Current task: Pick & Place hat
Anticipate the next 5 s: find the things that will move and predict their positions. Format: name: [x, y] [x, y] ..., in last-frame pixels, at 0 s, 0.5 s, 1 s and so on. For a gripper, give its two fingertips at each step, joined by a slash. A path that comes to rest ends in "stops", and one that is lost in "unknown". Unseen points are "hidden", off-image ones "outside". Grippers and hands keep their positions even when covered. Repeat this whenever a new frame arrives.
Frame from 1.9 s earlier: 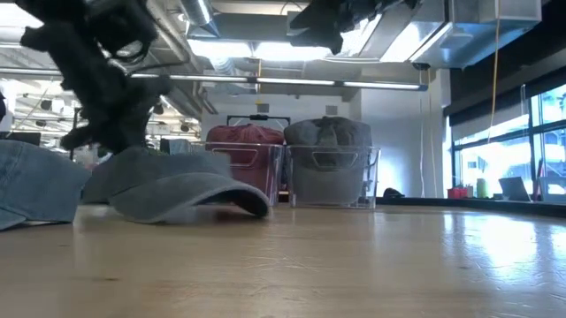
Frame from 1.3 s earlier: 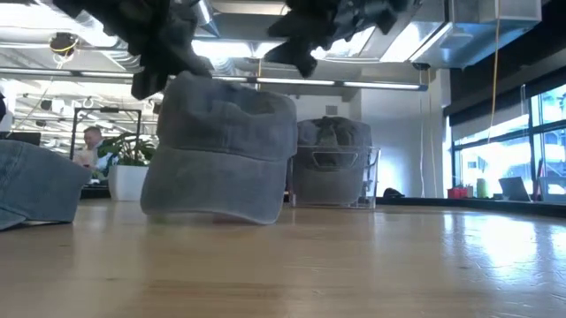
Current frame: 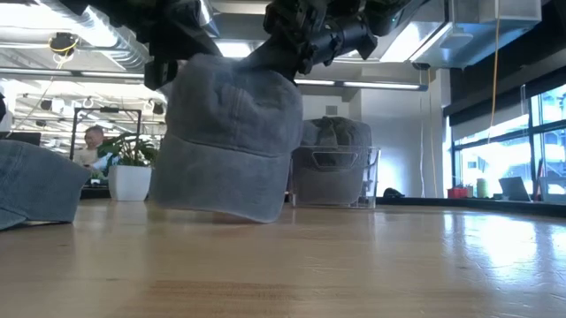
gray baseball cap: [227, 139] [273, 56] [333, 111] [326, 147] [326, 152] [326, 156] stops
gray baseball cap: [25, 185] [25, 185] [25, 185] [25, 185] [25, 185] [25, 185] [24, 186] [20, 186] [16, 186] [15, 186] [39, 185]
robot's left gripper: [221, 60]/[222, 57] [191, 23]/[192, 7] [180, 11]/outside [140, 54]/[142, 38] [54, 97]/[56, 90] outside outside outside outside outside outside
robot's right gripper: [240, 68]/[240, 71] outside [315, 53]/[315, 53] [316, 104]/[317, 105] [320, 107]/[324, 107] [320, 93]/[328, 93] [306, 82]/[313, 85] [303, 78]/[311, 83] [299, 74]/[306, 80] [298, 74]/[306, 79] [295, 68]/[301, 76]

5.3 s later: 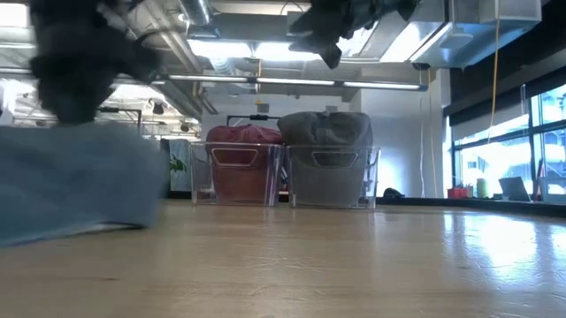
gray baseball cap: [75, 182] [160, 160] [244, 138] [266, 132] [277, 125] [301, 65] [326, 96] [328, 125] [329, 148] stops
robot's left gripper: [89, 162]/[89, 162] [214, 84]/[214, 84] [249, 60]/[249, 60] [257, 56]/[257, 56] [261, 49]/[263, 45] outside [212, 6]/outside [213, 18]/[220, 9] [204, 27]/[210, 17] [160, 27]/[162, 14] [139, 15]/outside
robot's right gripper: [290, 33]/[290, 51] [278, 19]/[280, 44] [262, 25]/[260, 51] [271, 24]/[268, 49] [271, 33]/[270, 37] [295, 1]/[295, 4] [323, 45]/[324, 46] [332, 87]/[332, 88] [329, 99]/[330, 101] [343, 42]/[345, 55] [400, 25]/[391, 48]

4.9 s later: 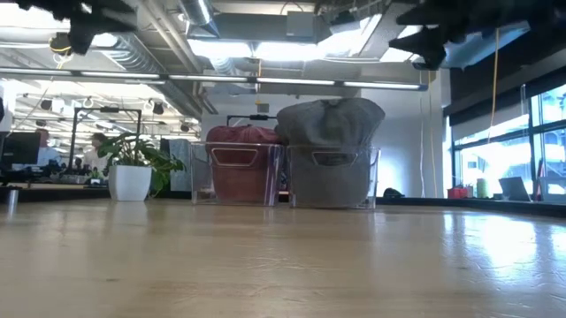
robot's left gripper: [136, 34]/[136, 20] [146, 36]/[143, 20] [153, 65]/[150, 51] [155, 80]/[152, 68] stops
robot's right gripper: [392, 23]/[387, 45] [420, 39]/[406, 64] [431, 46]/[416, 69] [429, 58]/[416, 81] [434, 65]/[422, 85] [444, 77]/[432, 95] stops

